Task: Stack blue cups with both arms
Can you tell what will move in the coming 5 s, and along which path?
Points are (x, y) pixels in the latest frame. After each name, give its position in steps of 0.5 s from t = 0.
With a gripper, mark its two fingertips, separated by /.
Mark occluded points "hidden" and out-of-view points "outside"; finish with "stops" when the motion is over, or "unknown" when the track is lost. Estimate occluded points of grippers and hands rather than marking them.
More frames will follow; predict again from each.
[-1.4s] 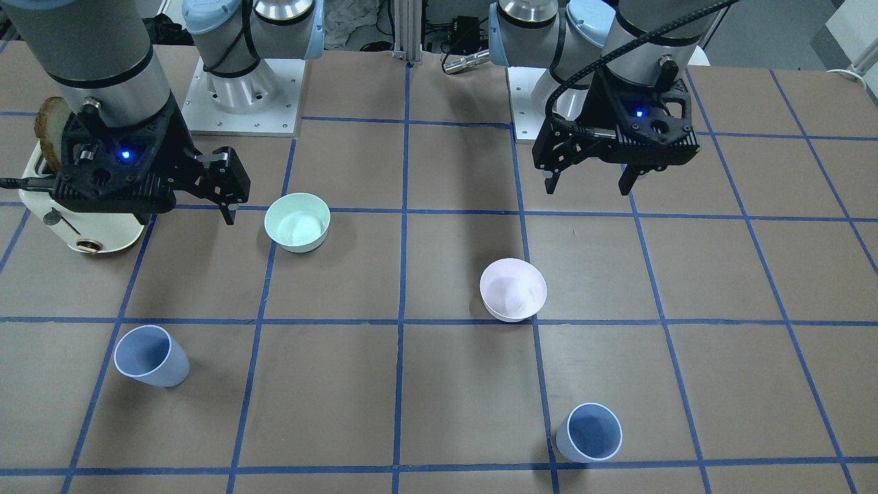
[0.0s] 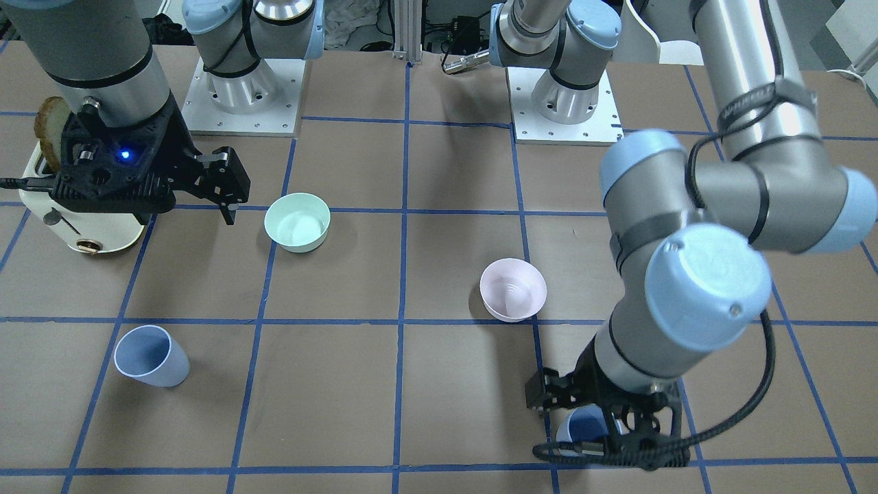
blue cup: (590, 434) hidden hidden hidden (582, 429) (516, 363) (448, 293) (413, 266) (400, 263) stops
robot's left gripper: (612, 408)/(543, 407) (599, 459)/(539, 456) (620, 443)/(560, 442) (588, 440)/(559, 439) (552, 415)/(549, 415) (433, 326)/(430, 326) (402, 282)/(399, 283) (393, 261)/(391, 261) (383, 263)/(378, 263) (409, 249)/(370, 253) (496, 223)/(430, 224)
robot's right gripper: (229, 220)/(152, 220) (229, 220)/(152, 220) (230, 220)/(152, 220) (230, 220)/(152, 219) (228, 220)/(151, 220) (137, 243)/(54, 238) (83, 314)/(10, 304) (109, 349)/(43, 343) (138, 358)/(77, 355) (154, 355)/(97, 354) (147, 357)/(121, 357)

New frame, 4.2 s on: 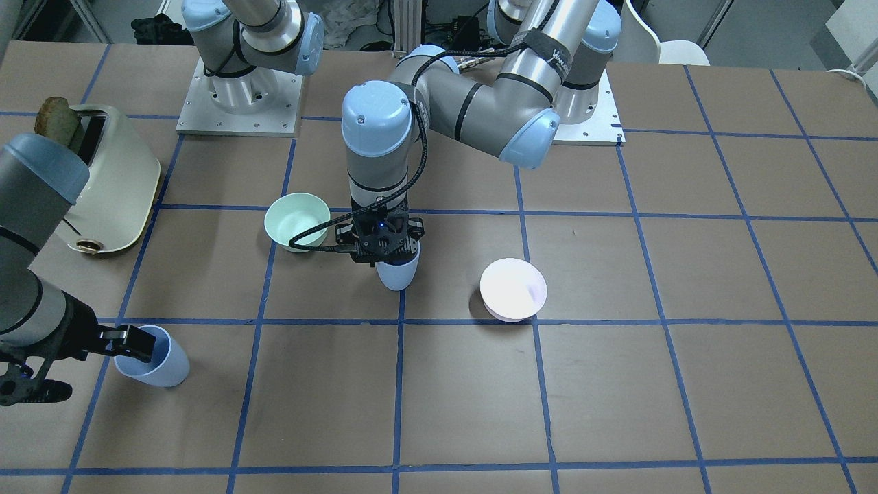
blue cup: (151, 357) (152, 357) (157, 355) (211, 327) (286, 288) (325, 268) (362, 249) (397, 231) (397, 238) stops
robot's left gripper: (388, 261)/(374, 262) (433, 241)/(376, 247) (533, 199)/(464, 198) (587, 161)/(521, 160) (627, 171)/(559, 172) stops
robot's right gripper: (148, 355)/(88, 354) (153, 356)/(101, 355) (139, 356)/(127, 355) (151, 331)/(149, 331) (257, 286)/(254, 286) (348, 232)/(345, 232) (371, 223)/(369, 223) (371, 222)/(369, 222) (370, 222)/(368, 222) (380, 223)/(358, 223) (349, 238)/(317, 239)

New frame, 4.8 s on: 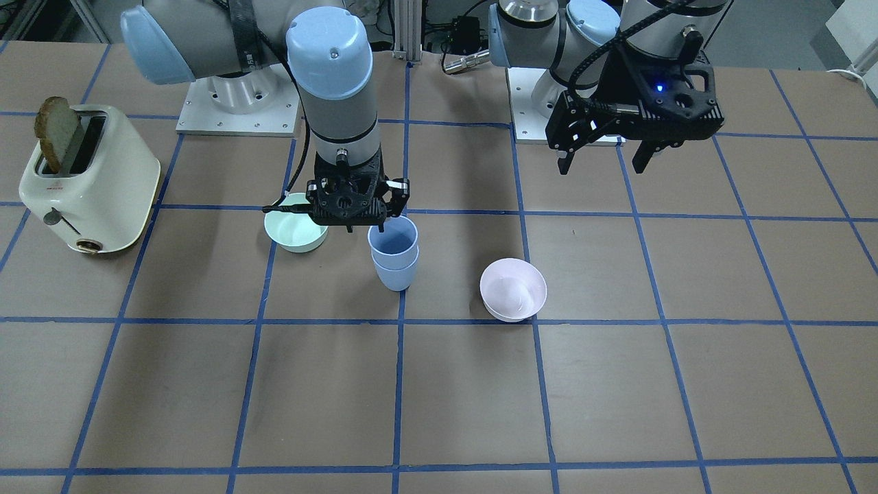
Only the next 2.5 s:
robot's right gripper: (377, 228)/(349, 228) (295, 247)/(255, 247) (219, 214)/(163, 212) (193, 215)/(115, 209) stops

